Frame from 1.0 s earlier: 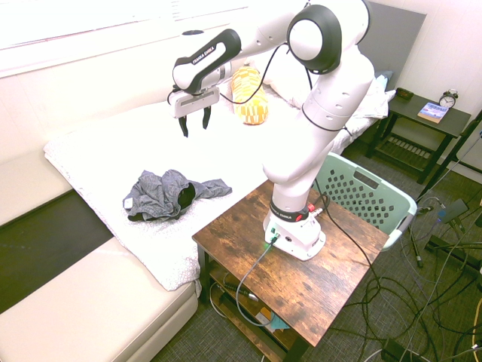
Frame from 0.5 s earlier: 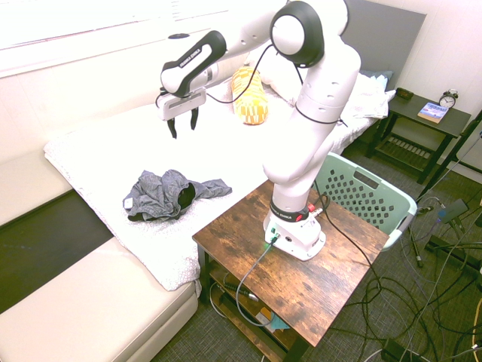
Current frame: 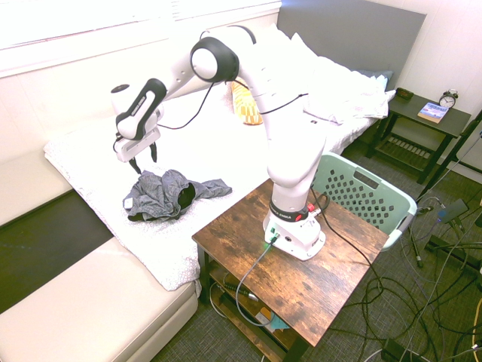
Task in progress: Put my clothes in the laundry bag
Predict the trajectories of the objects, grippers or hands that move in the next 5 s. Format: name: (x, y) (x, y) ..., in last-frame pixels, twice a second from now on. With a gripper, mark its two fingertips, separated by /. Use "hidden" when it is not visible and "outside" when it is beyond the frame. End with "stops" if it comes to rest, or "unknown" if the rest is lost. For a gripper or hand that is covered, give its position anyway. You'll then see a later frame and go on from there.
gray garment: (170, 196) (170, 196) (172, 198) (175, 200) (175, 200) (175, 198) (212, 155) (255, 110) (336, 93) (359, 132) (337, 185)
robot gripper: (140, 173)/(155, 162) (142, 194)/(155, 180) (152, 200)/(165, 187) (165, 199)/(169, 195) (166, 195)/(169, 192) (171, 177)/(174, 174) (207, 117)/(211, 114) (250, 57)/(254, 55) (332, 43)/(335, 41) (353, 68)/(357, 66) (341, 122)/(349, 118)

